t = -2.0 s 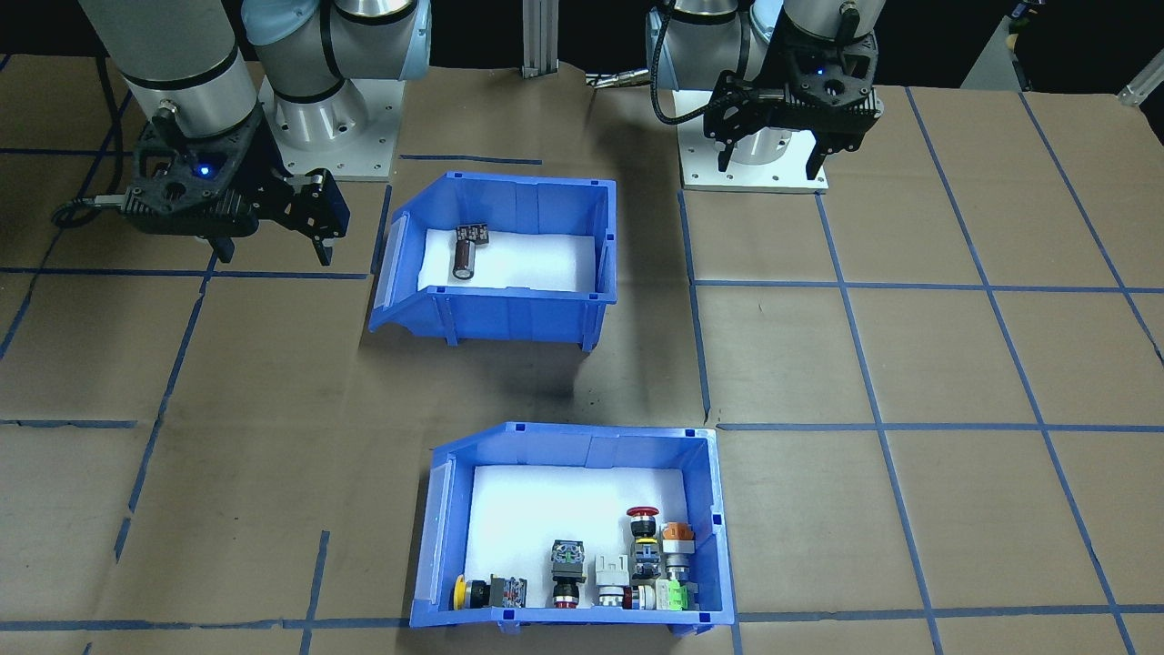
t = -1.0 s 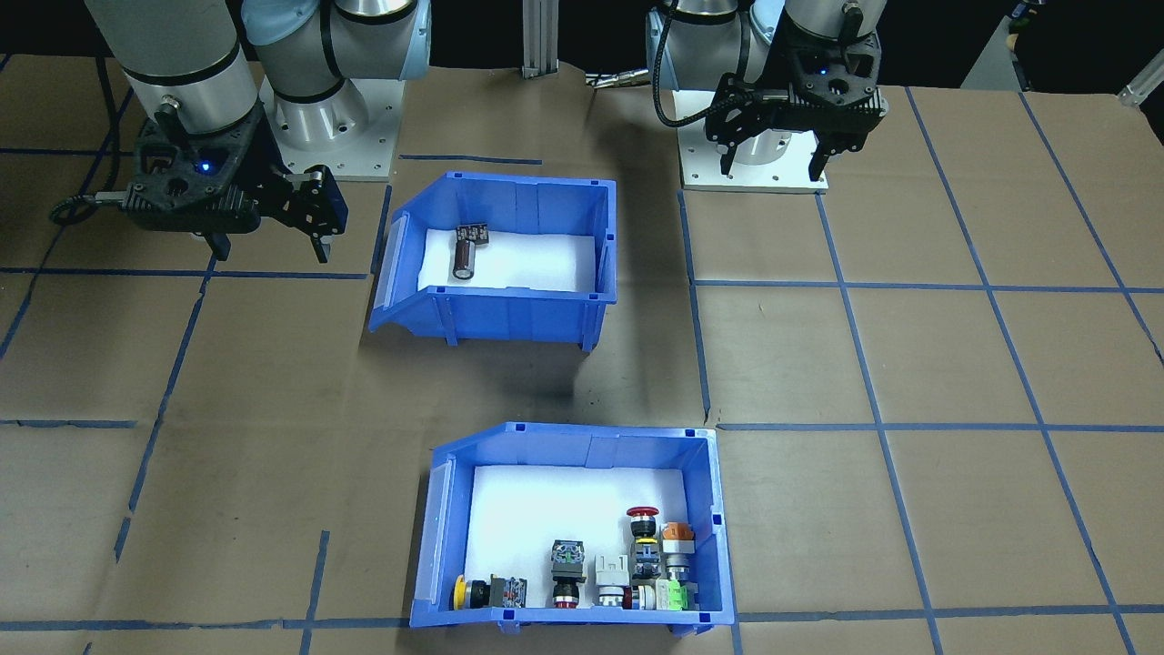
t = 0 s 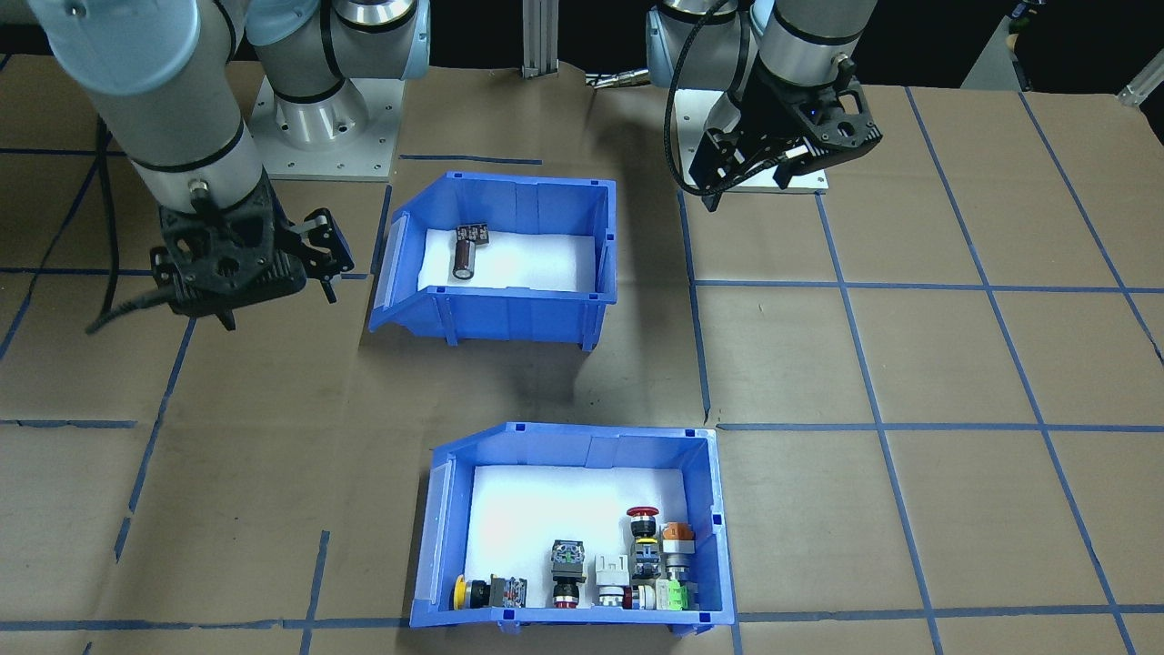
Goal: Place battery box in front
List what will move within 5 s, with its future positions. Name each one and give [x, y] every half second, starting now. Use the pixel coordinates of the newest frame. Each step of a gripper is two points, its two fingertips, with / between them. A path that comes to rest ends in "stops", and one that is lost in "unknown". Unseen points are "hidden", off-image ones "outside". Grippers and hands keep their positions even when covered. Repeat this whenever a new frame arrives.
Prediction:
blue bin with battery: [498, 258] [498, 258] [498, 258] [498, 258] [498, 258] [504, 258] [518, 256] [532, 254] [548, 289] [569, 382] [582, 462]
blue bin with push buttons: [575, 526] [575, 526] [575, 526] [575, 526] [575, 526] [542, 529] [457, 536] [371, 543] [286, 534] [203, 500] [142, 465]
left gripper: [229, 329]/[333, 302] [356, 399]/[410, 373] [476, 462]/[485, 437] [531, 462]/[537, 440] [585, 462]/[588, 444] [584, 466]/[586, 449] [493, 476]/[497, 458] [401, 485]/[408, 467] [307, 476]/[315, 458] [209, 436]/[216, 421] [136, 396]/[143, 384]
right gripper: [709, 207]/[786, 186] [660, 195]/[702, 175] [612, 184]/[622, 166] [580, 188]/[588, 174] [549, 192]/[554, 181] [533, 196]/[537, 186] [544, 199]/[547, 189] [554, 202]/[558, 191] [571, 237]/[575, 226] [599, 323]/[602, 310] [616, 399]/[620, 384]

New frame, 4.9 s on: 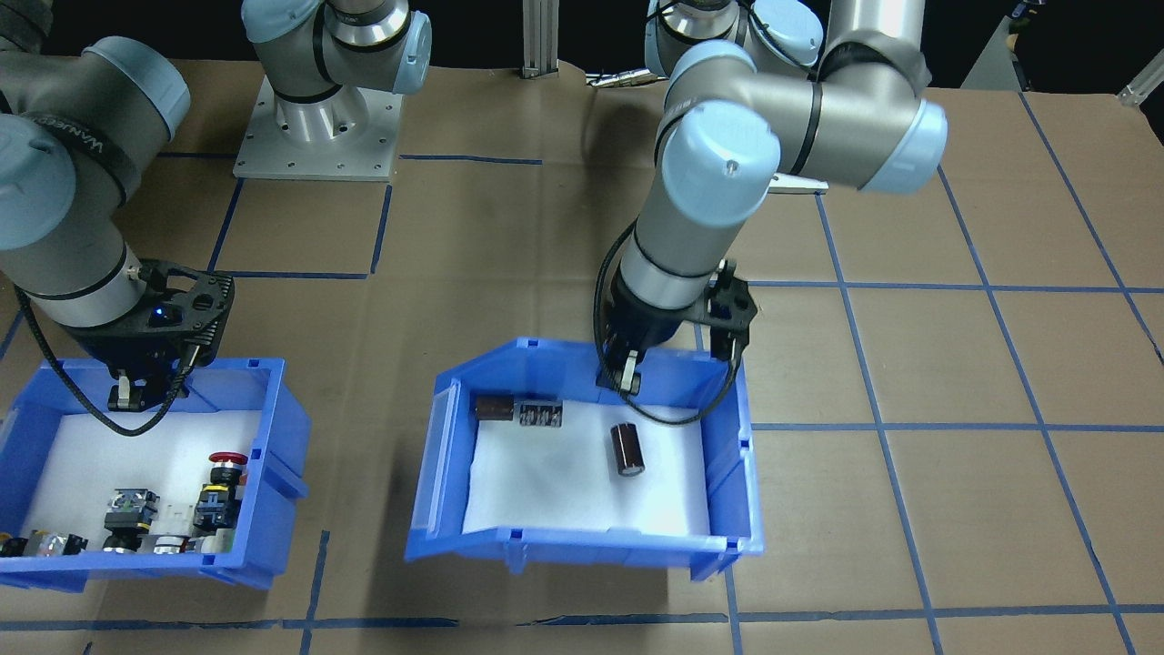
blue bin with battery: [586, 455] [569, 490] [552, 524] [535, 559] [533, 562] stops
blue bin with push buttons: [138, 473] [158, 436] [178, 399] [199, 362] [243, 338] [288, 314] [332, 291] [401, 296] [435, 302] [466, 308] [482, 311]
left gripper: [131, 404]/[138, 391] [152, 369]/[159, 356] [174, 333]/[180, 322] [195, 298]/[201, 287] [251, 274]/[255, 264] [307, 249]/[310, 240] [363, 226]/[365, 217] [437, 234]/[439, 225] [468, 247]/[469, 237] [495, 261]/[497, 250] [493, 268]/[496, 254]
right gripper: [620, 391]/[624, 377] [601, 428]/[605, 413] [581, 464]/[586, 448] [562, 500]/[568, 484] [566, 480]/[576, 456] [569, 460]/[585, 429] [573, 438]/[595, 399] [602, 304]/[694, 262] [650, 243]/[745, 218] [700, 187]/[792, 181] [726, 163]/[817, 166]

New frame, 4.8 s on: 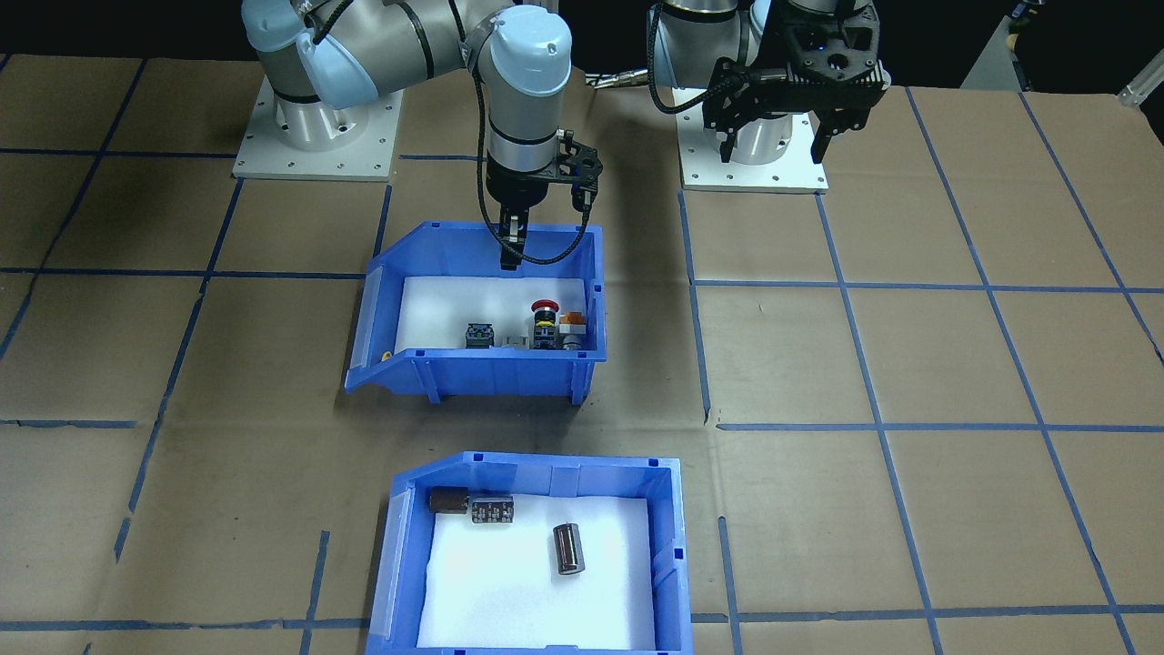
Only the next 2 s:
left gripper: [509, 267]/[511, 257] [476, 269]/[479, 251] [412, 269]/[437, 254] [331, 268]/[389, 261] [250, 268]/[341, 269]

